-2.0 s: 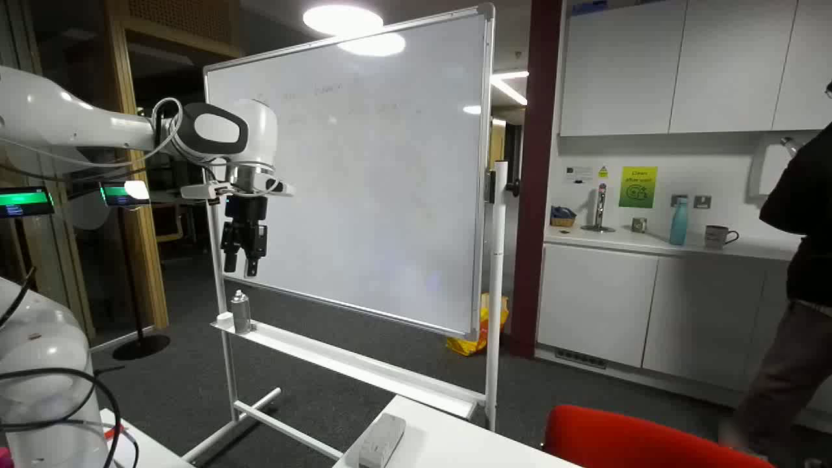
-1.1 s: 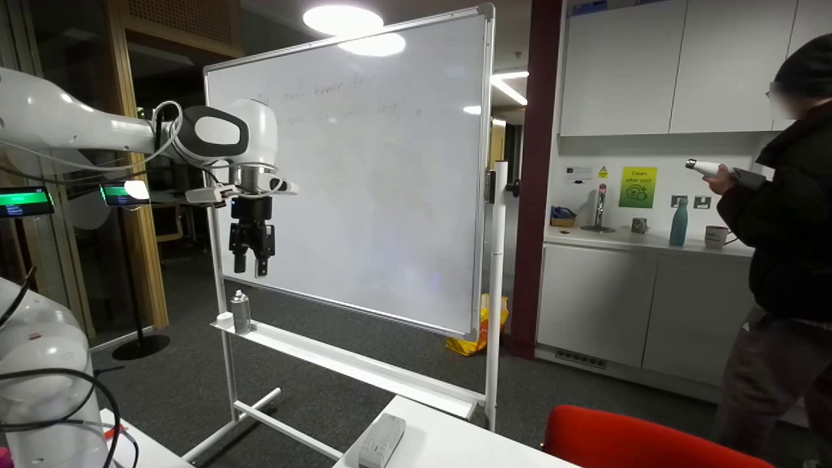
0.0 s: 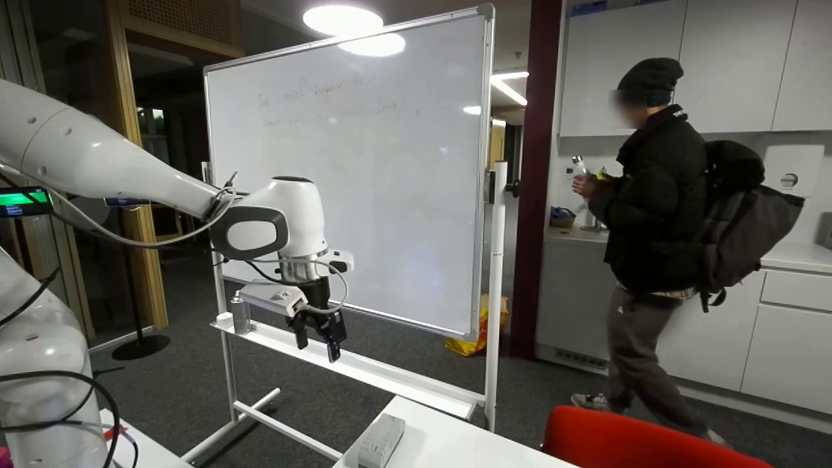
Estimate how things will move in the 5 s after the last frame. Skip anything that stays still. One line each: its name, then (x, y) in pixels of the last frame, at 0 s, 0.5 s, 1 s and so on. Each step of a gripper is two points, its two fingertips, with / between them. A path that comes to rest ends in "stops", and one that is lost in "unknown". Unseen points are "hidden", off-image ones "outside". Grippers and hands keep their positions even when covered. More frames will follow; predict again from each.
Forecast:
gripper: (335, 360)/(305, 348) (347, 354)/(317, 345) (369, 389)/(340, 380) (380, 421)/(349, 411) (379, 422)/(349, 412) (377, 412)/(347, 404) (385, 425)/(355, 417) (396, 432)/(367, 422) (400, 432)/(370, 424) (397, 437)/(365, 429) (391, 440)/(370, 435)

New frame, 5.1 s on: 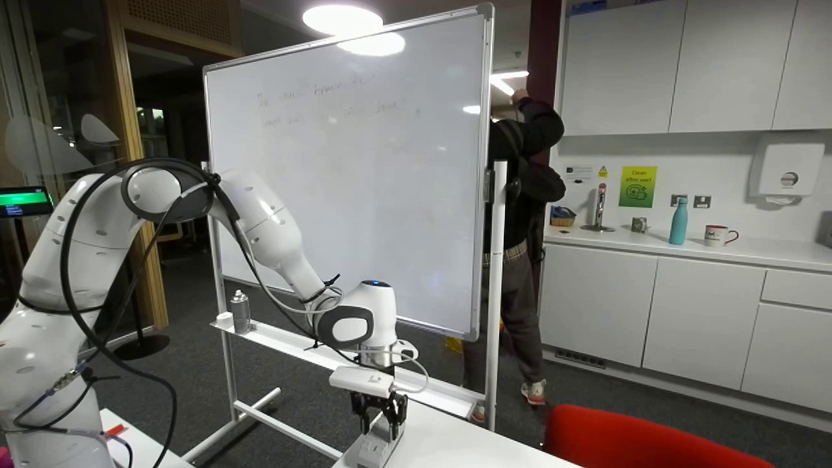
grey whiteboard eraser: (380, 442) (378, 441) (379, 440) (381, 438) (361, 416) (336, 389) (318, 369) (315, 369) (315, 369) (313, 363) (300, 318)
gripper: (393, 440)/(368, 434) (399, 438)/(366, 430) (398, 445)/(371, 439) (395, 443)/(375, 437) (374, 420)/(353, 416) (348, 389)/(328, 391) (328, 367)/(310, 370) (324, 366)/(307, 370) (324, 366)/(306, 370) (324, 361)/(306, 364) (311, 315)/(293, 319)

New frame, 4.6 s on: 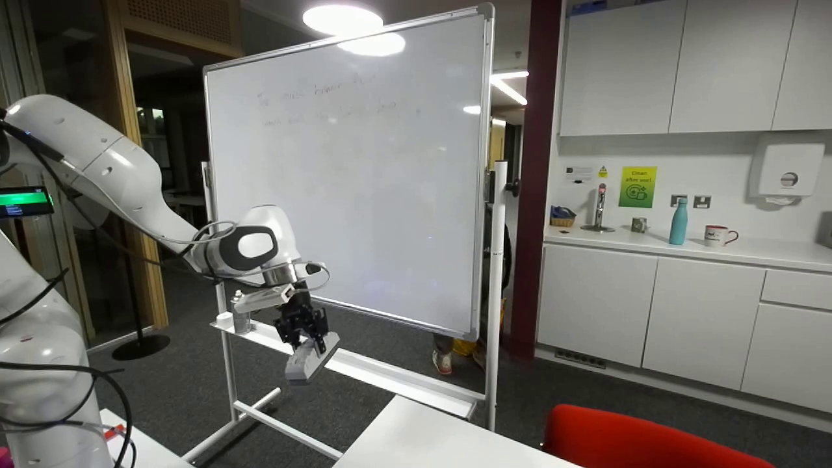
grey whiteboard eraser: (312, 358) (297, 308) (285, 271) (274, 264) (276, 246) (282, 219) (295, 174) (303, 150) (306, 145) (311, 133) (315, 124)
yellow and orange shopping bag: (476, 325) hidden hidden hidden hidden (210, 323) (130, 338) hidden hidden hidden hidden
gripper: (322, 355)/(304, 358) (307, 303)/(289, 309) (296, 265)/(278, 272) (283, 261)/(264, 266) (284, 262)/(265, 266) (290, 215)/(275, 219) (306, 171)/(293, 176) (313, 150)/(299, 156) (313, 143)/(301, 149) (319, 134)/(306, 140) (320, 122)/(308, 129)

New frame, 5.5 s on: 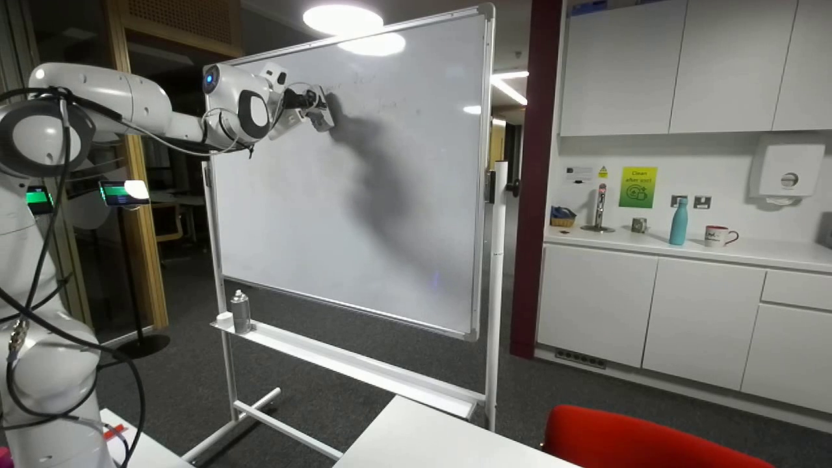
grey whiteboard eraser: (320, 108) (326, 105) (335, 93) (343, 84) (341, 86) (336, 92) (335, 96) (344, 93) (382, 91) (380, 94) (370, 99)
gripper: (325, 107)/(314, 114) (331, 102)/(320, 110) (338, 91)/(326, 98) (352, 82)/(340, 88) (349, 84)/(337, 90) (339, 93)/(327, 101) (340, 94)/(328, 102) (351, 92)/(338, 96) (395, 93)/(381, 95) (395, 94)/(382, 97) (374, 99)/(361, 105)

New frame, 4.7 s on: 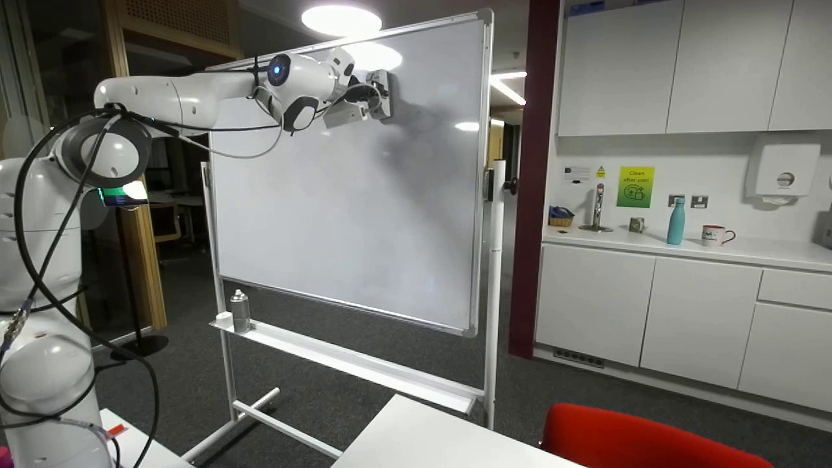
grey whiteboard eraser: (380, 95) (363, 103) (368, 103) (393, 115) (406, 124) (386, 119) (352, 117) (326, 119) (329, 108) (362, 81) (348, 85)
gripper: (387, 95)/(373, 100) (369, 101)/(357, 107) (377, 103)/(363, 107) (406, 118)/(391, 119) (418, 127)/(403, 128) (395, 119)/(381, 122) (355, 114)/(342, 121) (329, 118)/(317, 125) (336, 105)/(324, 113) (371, 78)/(357, 86) (355, 84)/(343, 92)

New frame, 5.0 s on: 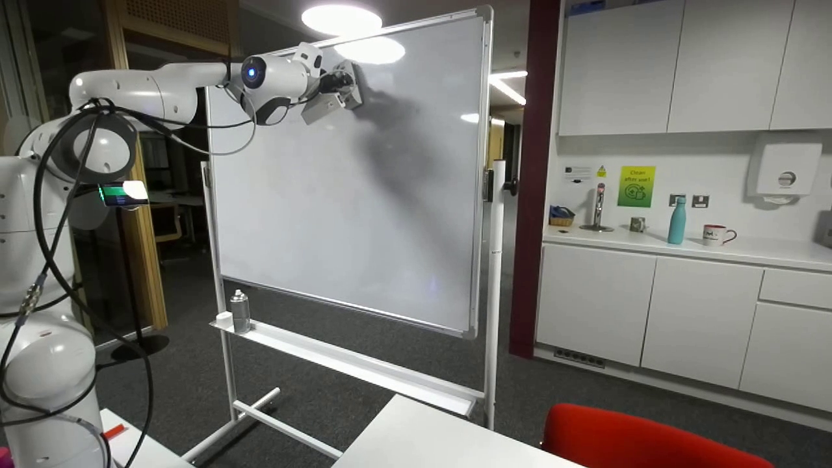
grey whiteboard eraser: (348, 85) (300, 108) (291, 117) (302, 107) (314, 97) (317, 99) (314, 114) (310, 126) (302, 129) (294, 130) (294, 130)
gripper: (355, 84)/(343, 92) (303, 107)/(291, 115) (296, 114)/(284, 122) (318, 91)/(306, 100) (328, 87)/(316, 96) (324, 95)/(313, 104) (320, 110)/(309, 120) (317, 125)/(307, 136) (307, 126)/(298, 137) (298, 126)/(288, 137) (298, 126)/(289, 137)

